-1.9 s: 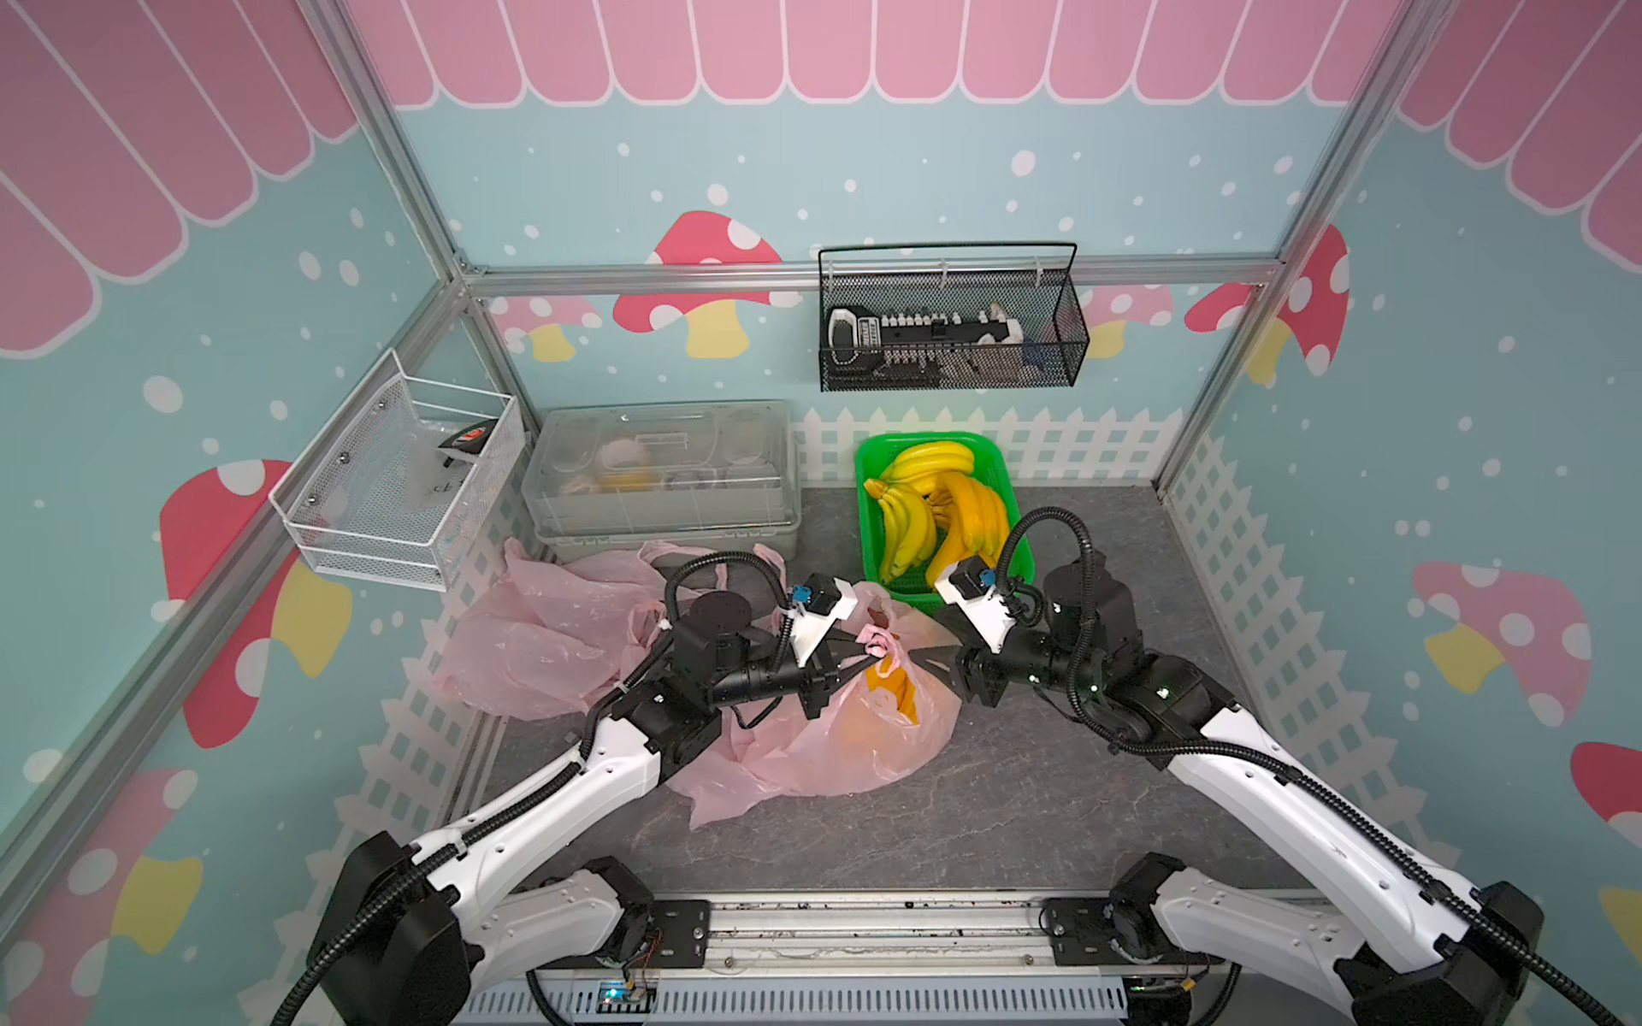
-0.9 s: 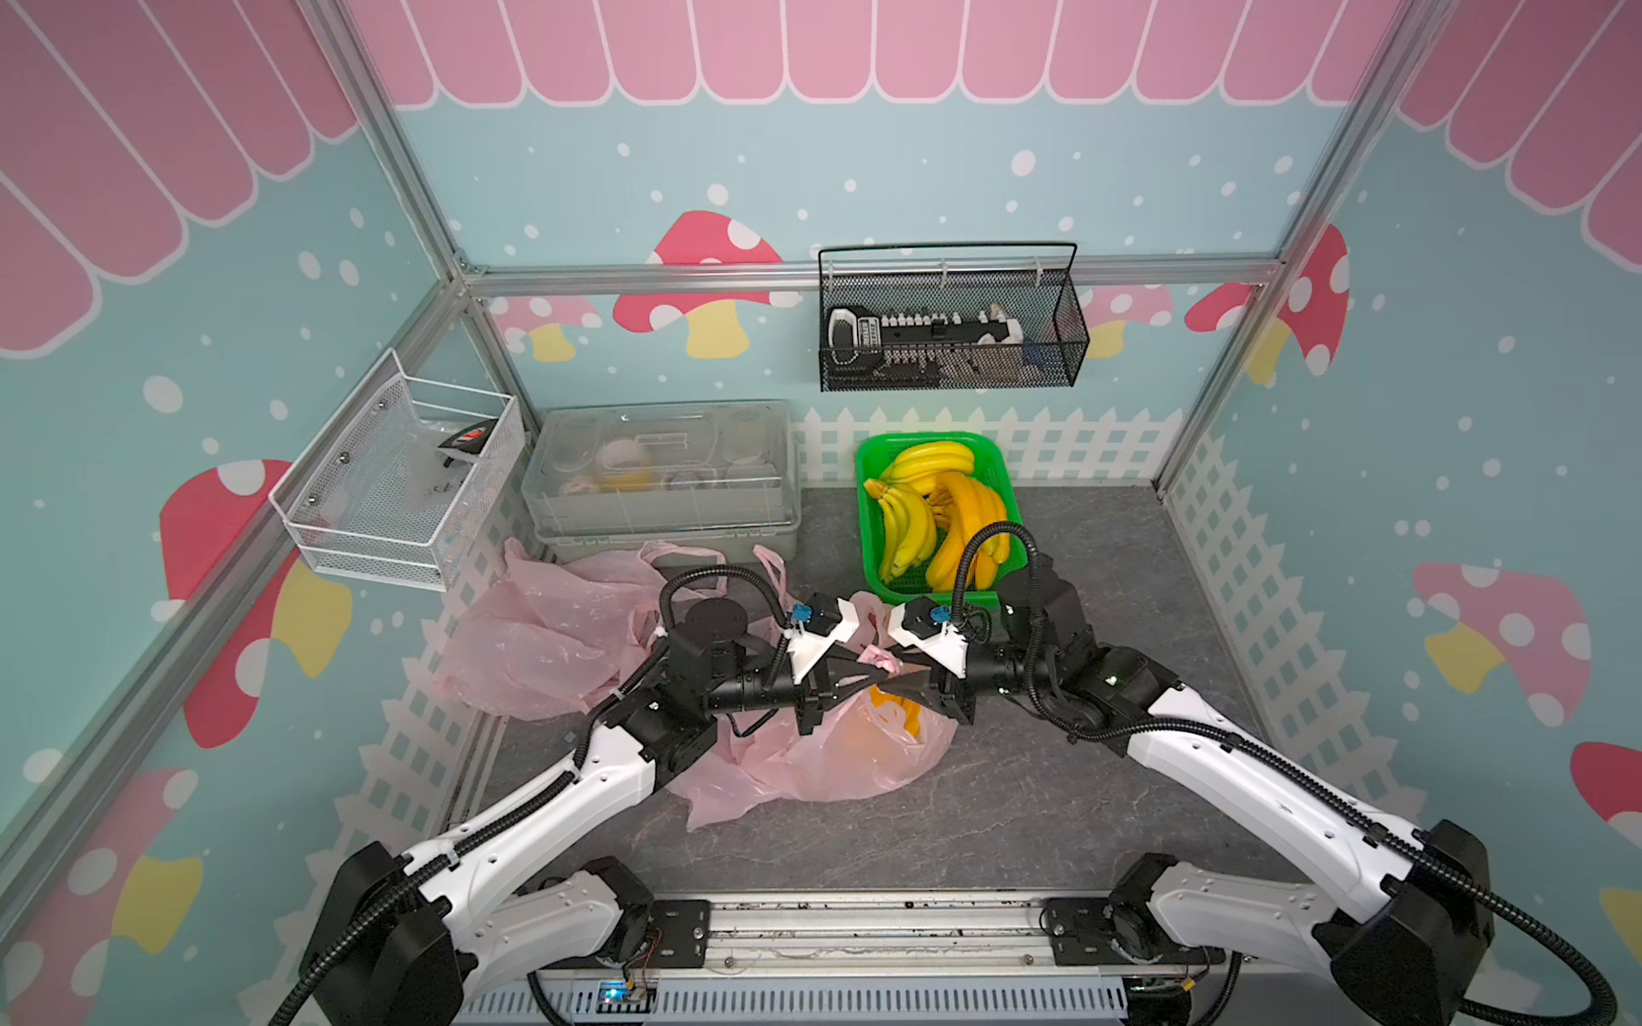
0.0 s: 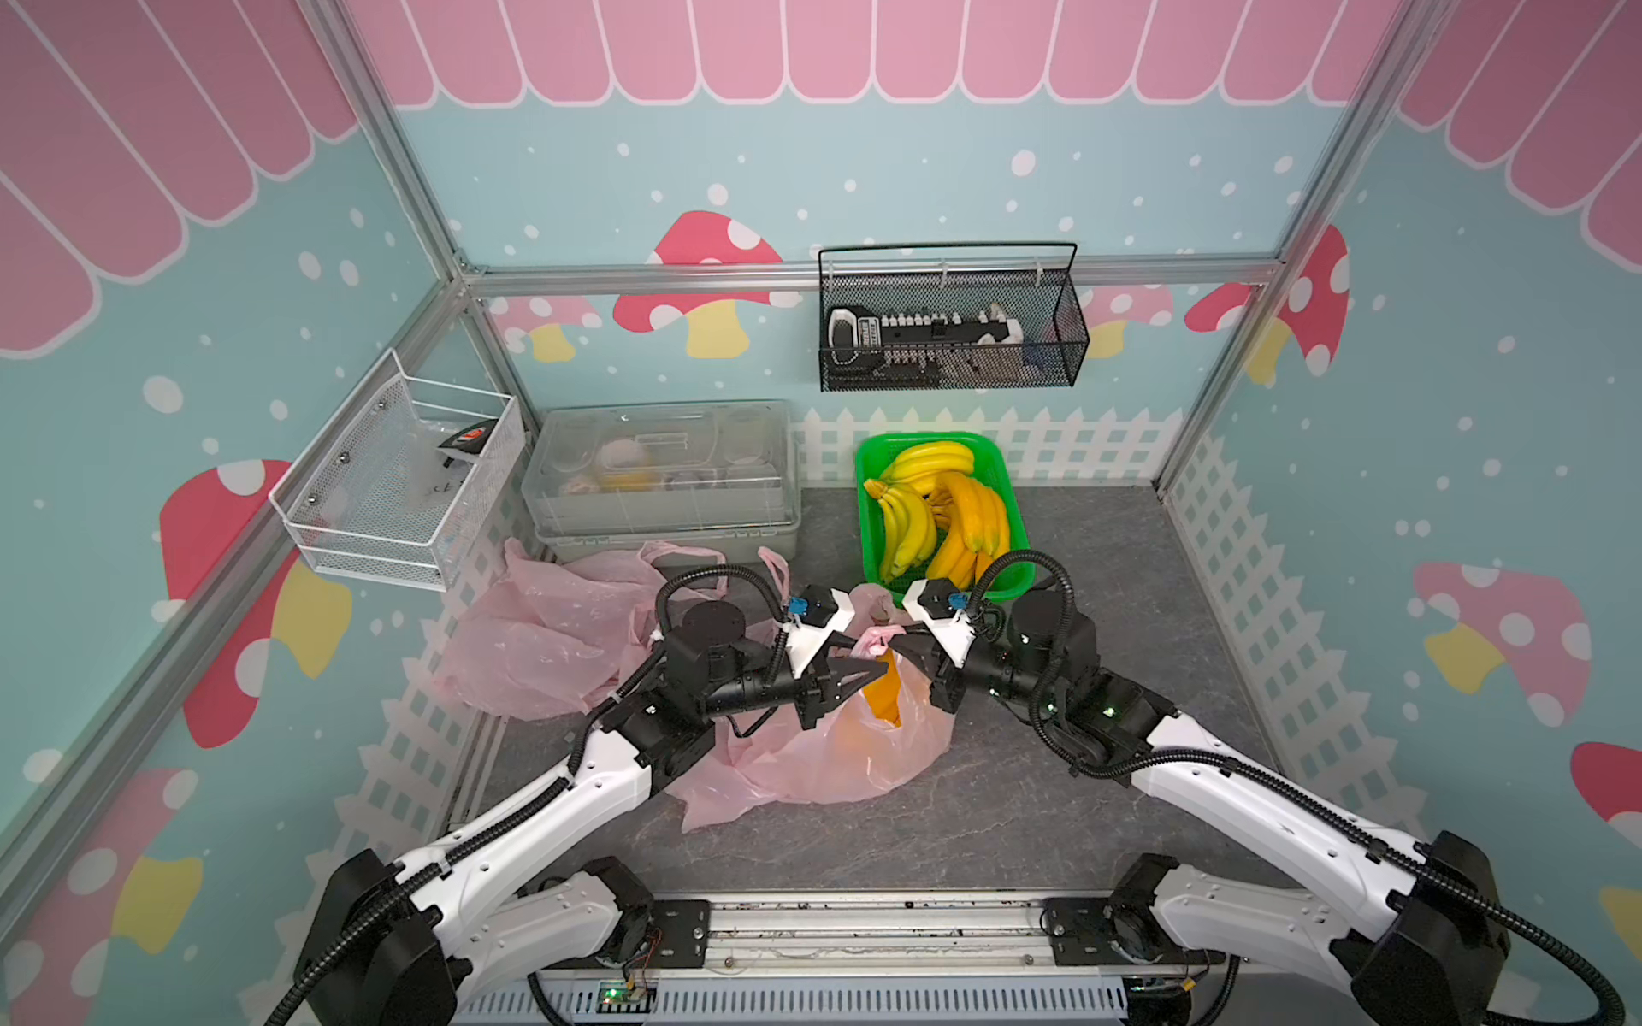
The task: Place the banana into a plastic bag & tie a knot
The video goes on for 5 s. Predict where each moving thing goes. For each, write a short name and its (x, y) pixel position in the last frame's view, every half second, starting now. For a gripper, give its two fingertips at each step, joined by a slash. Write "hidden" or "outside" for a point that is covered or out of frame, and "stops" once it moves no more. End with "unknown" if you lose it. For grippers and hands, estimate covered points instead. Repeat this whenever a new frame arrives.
yellow banana: (880, 713) (877, 703) (894, 704) (910, 705) stops
robot's left gripper: (879, 653)/(885, 668) (836, 625)/(854, 646) (875, 627)/(879, 632) (924, 636)/(927, 639) (910, 621)/(920, 632) (845, 593)/(859, 604) (891, 611)/(902, 623) (890, 612)/(898, 620) (890, 613)/(891, 613) (883, 608)/(884, 609) (894, 618)/(894, 619)
robot's right gripper: (884, 639)/(884, 639) (883, 613)/(883, 613) (881, 609)/(881, 609) (900, 594)/(901, 594) (904, 601)/(904, 601) (901, 605)/(901, 604) (896, 609)/(896, 608) (891, 613)/(891, 612) (890, 610)/(890, 609) (902, 625)/(918, 601) (899, 640)/(919, 618)

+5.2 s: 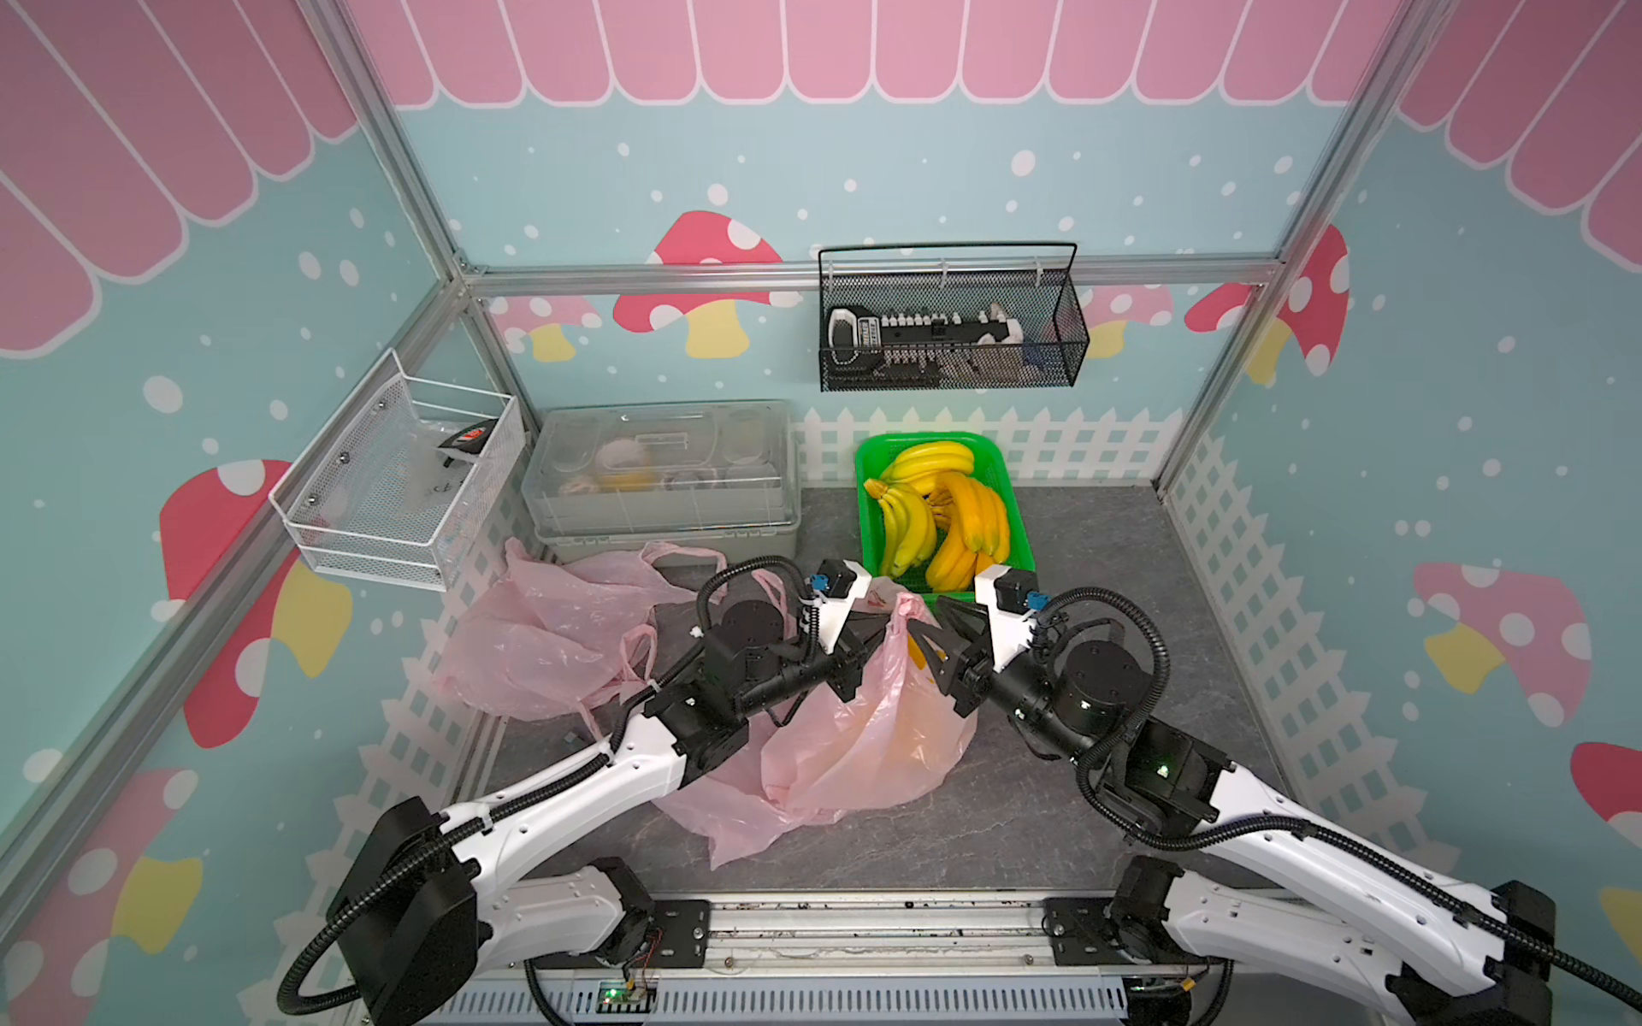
robot's left gripper: (895, 621)/(896, 622) (897, 622)/(898, 623) (900, 625)/(901, 626) (899, 623)/(900, 624) (869, 606)/(870, 607) (818, 592)/(819, 592) (832, 593)/(842, 598) (888, 587)/(919, 617) (918, 609)/(938, 630) (927, 606)/(937, 617) (933, 612)/(935, 615)
robot's right gripper: (910, 622)/(933, 606) (903, 618)/(926, 607) (900, 614)/(917, 607) (911, 608)/(912, 608) (944, 617)/(944, 617) (972, 627)/(973, 627) (965, 631)/(965, 631) (954, 629)/(955, 629) (951, 613)/(951, 613) stops

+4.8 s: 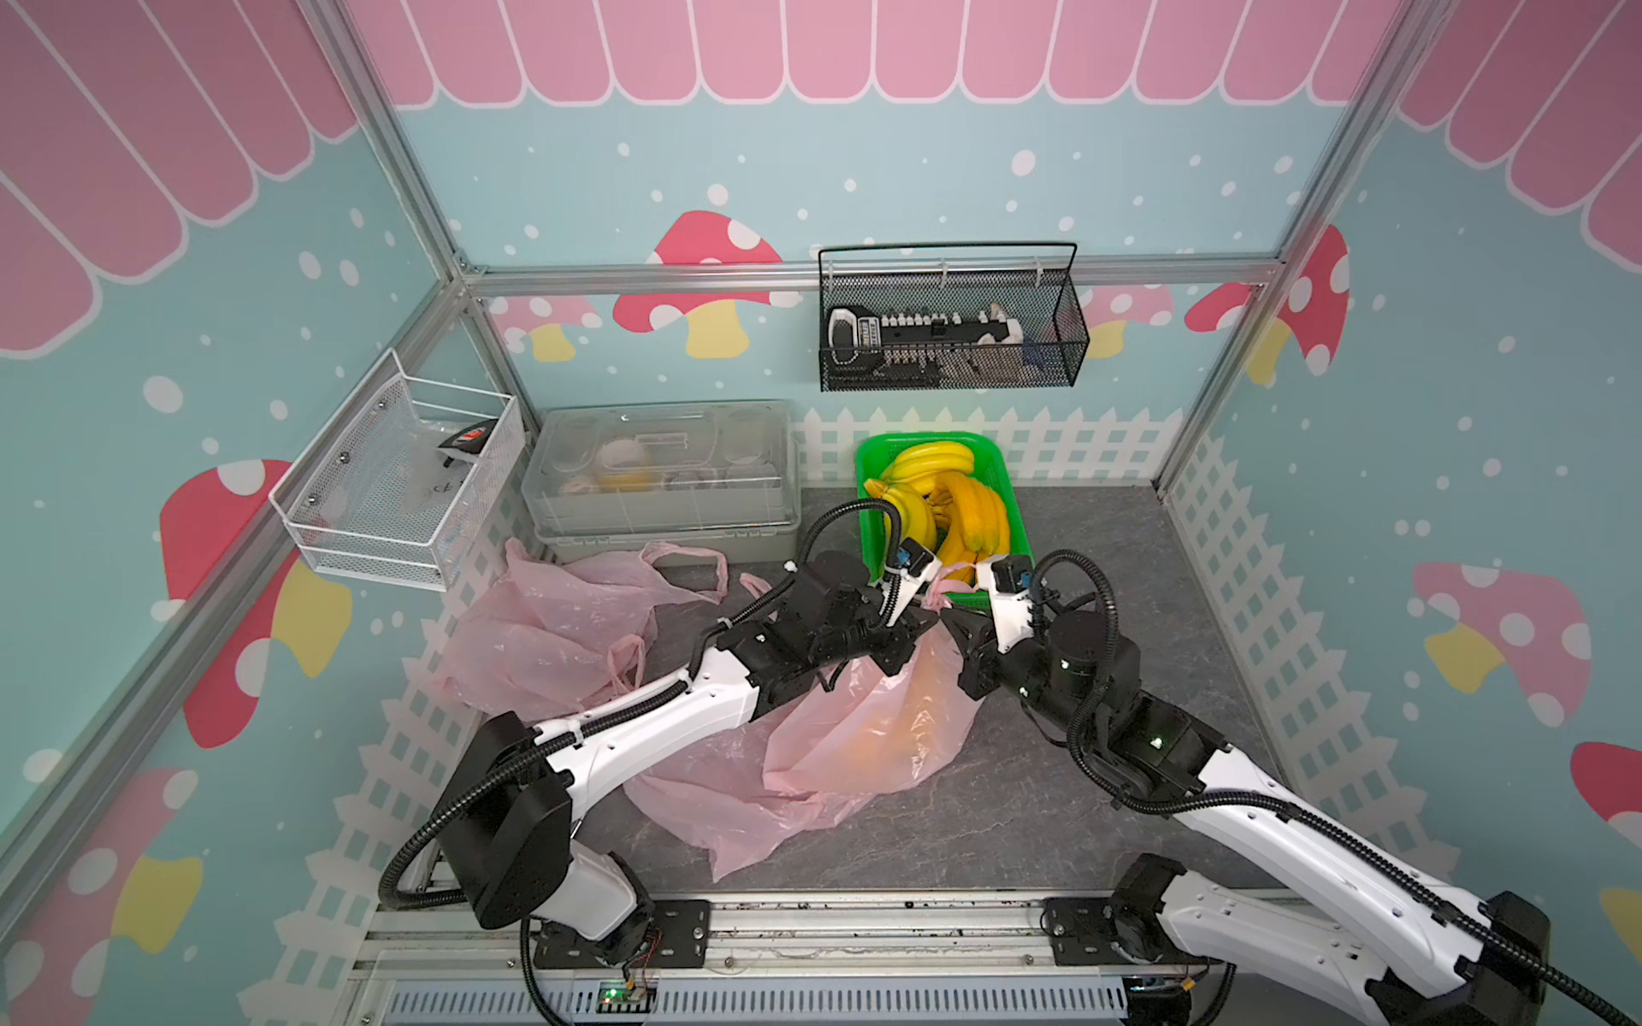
pink plastic bag: (877, 703) (885, 690) (890, 667) (875, 700) (873, 695) (871, 694) (868, 695) (865, 693) (866, 704) stops
robot's left gripper: (931, 610)/(938, 617) (913, 602)/(915, 603) (907, 575)/(908, 576) (909, 628)/(914, 637) (894, 599)/(918, 636) (907, 588)/(925, 619) (911, 605)/(925, 631) (925, 606)/(929, 613) (928, 619)/(928, 620) (931, 638)/(931, 639) (934, 645)/(935, 646)
robot's right gripper: (941, 613)/(941, 613) (956, 590)/(956, 590) (960, 579)/(960, 579) (920, 598)/(921, 598) (919, 604)/(919, 604) (918, 596)/(919, 596) (901, 597)/(901, 597) (900, 592)/(901, 592) (925, 589)/(944, 571) (919, 594)/(939, 573) (910, 598)/(928, 577)

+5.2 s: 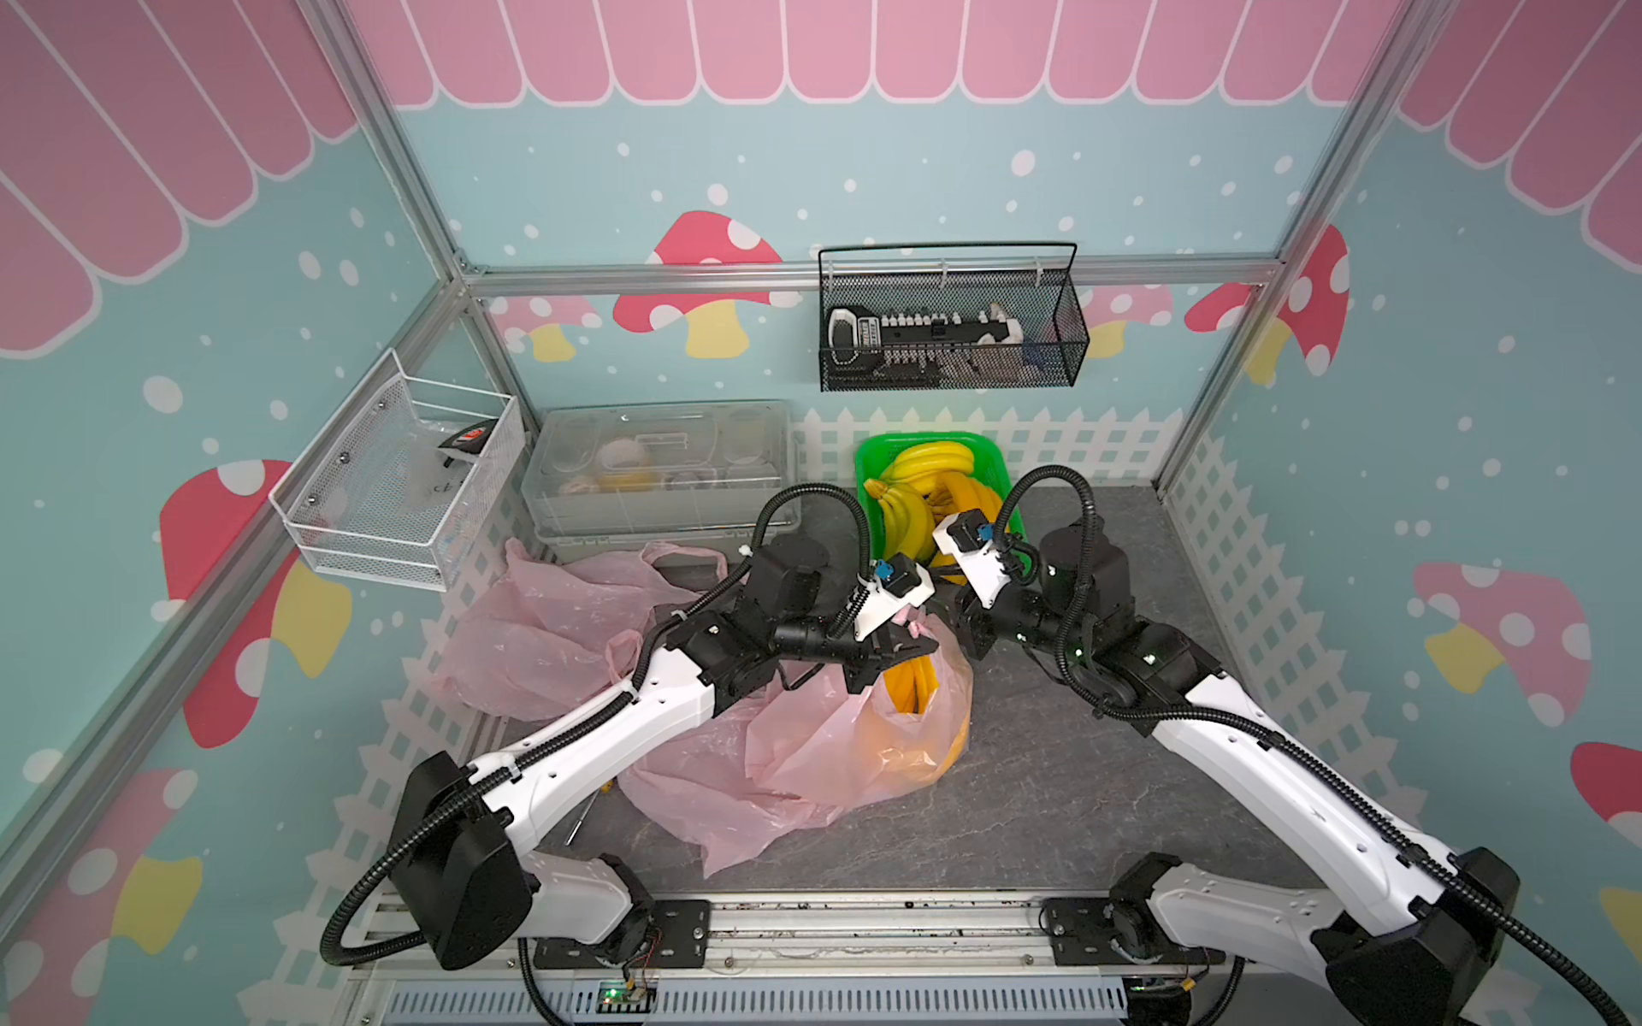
robot's left gripper: (934, 645)/(935, 647) (920, 630)/(920, 631) (906, 611)/(906, 612) (892, 614)/(896, 620) (879, 618)/(888, 631) (884, 618)/(893, 631) (882, 613)/(888, 621) (888, 618)/(889, 620) (887, 627)/(887, 628) (895, 647)/(895, 648) (897, 660)/(898, 661)
robot's right gripper: (914, 590)/(924, 578) (937, 589)/(937, 589) (917, 619)/(917, 619) (888, 636)/(888, 636) (882, 630)/(883, 630) (881, 625)/(881, 625) (879, 628)/(879, 627) (869, 641)/(869, 641) (891, 652)/(911, 630) (891, 662)/(908, 629) (883, 675)/(895, 646)

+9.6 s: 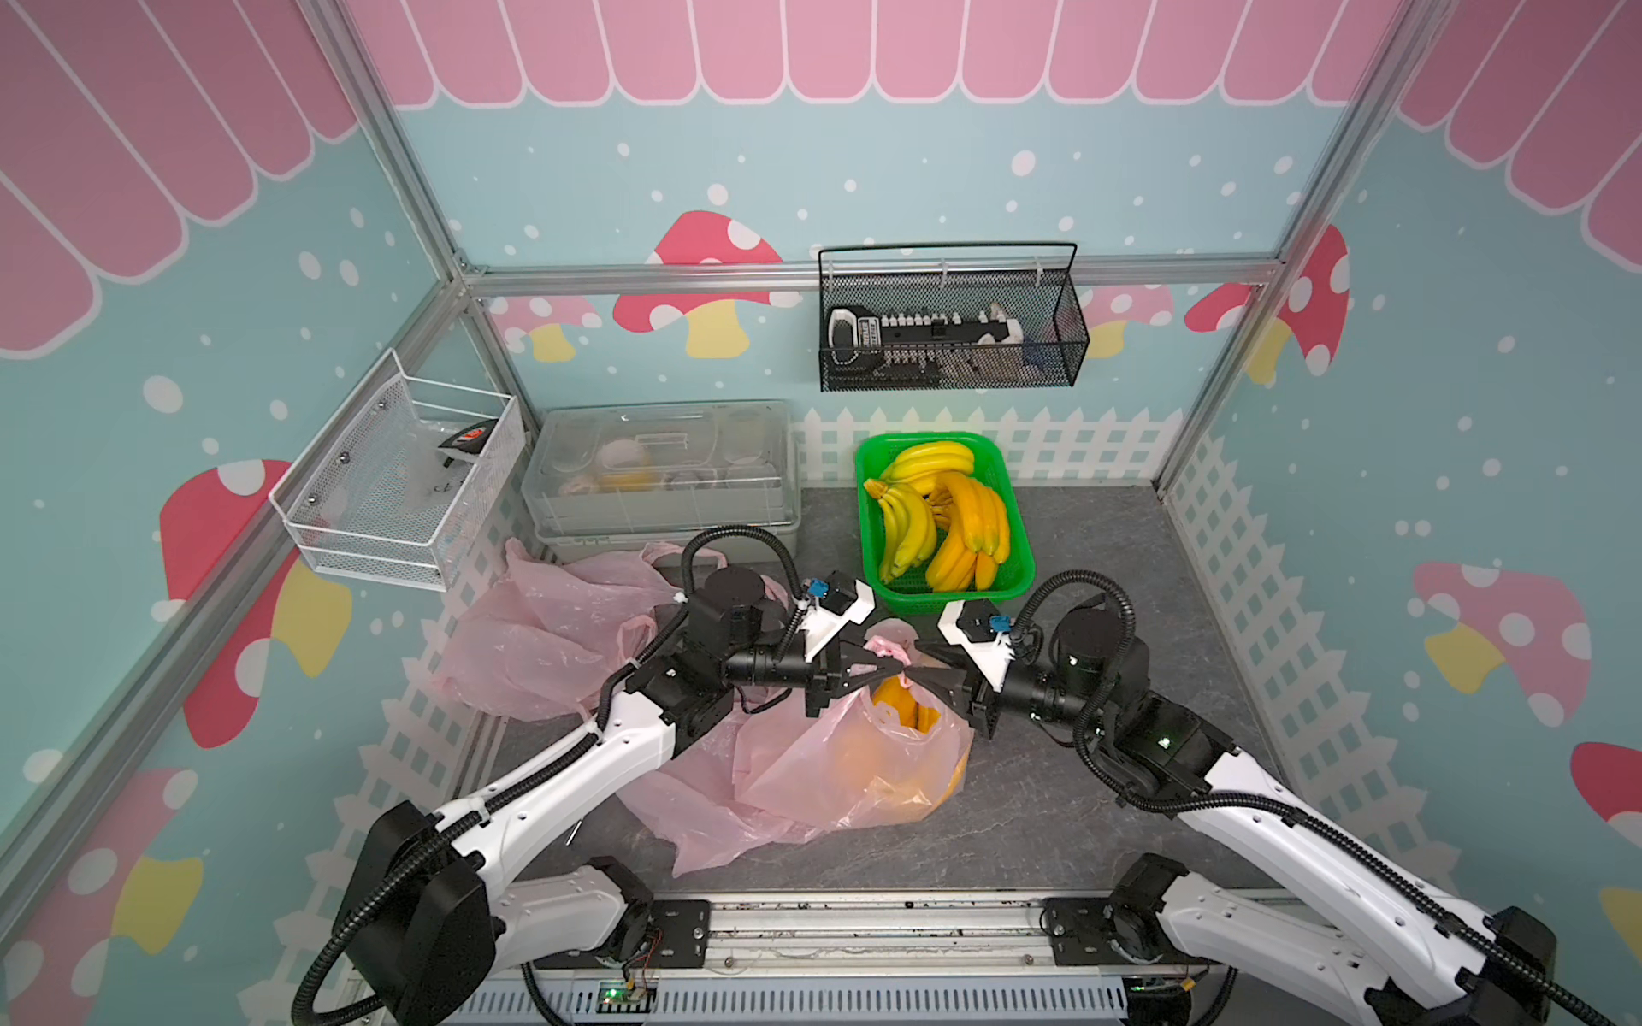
robot's left gripper: (900, 666)/(901, 668) (899, 668)/(899, 669) (899, 673)/(899, 674) (900, 676)/(900, 678) (900, 678)/(900, 679) (901, 680)/(901, 681) (899, 669)/(901, 679) (841, 636)/(856, 654) (854, 649)/(859, 654) (867, 667)/(869, 670) (880, 667)/(882, 670)
robot's right gripper: (905, 670)/(914, 651) (910, 676)/(918, 658) (909, 680)/(916, 665) (917, 674)/(922, 662) (909, 679)/(914, 668) (900, 679)/(902, 675) (899, 662)/(899, 661) (898, 646)/(898, 646) (891, 644)/(891, 644) (880, 638)/(880, 638) (868, 641)/(868, 641)

